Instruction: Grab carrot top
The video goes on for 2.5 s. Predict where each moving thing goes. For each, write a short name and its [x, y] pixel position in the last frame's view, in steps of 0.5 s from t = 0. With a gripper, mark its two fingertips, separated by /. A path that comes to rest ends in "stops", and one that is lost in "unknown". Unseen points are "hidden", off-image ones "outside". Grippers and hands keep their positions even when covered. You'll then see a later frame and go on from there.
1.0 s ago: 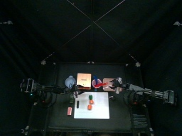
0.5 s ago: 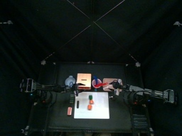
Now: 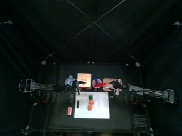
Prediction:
left gripper: [87, 83]/[86, 88] [87, 86]/[88, 88] [87, 88]/[89, 87] [87, 92]/[90, 89] [88, 98]/[92, 96] [89, 103]/[93, 101]
right gripper: [108, 83]/[108, 88] [109, 84]/[109, 89] [110, 85]/[109, 90] [110, 86]/[110, 91] [111, 86]/[111, 92] [111, 87]/[111, 93]

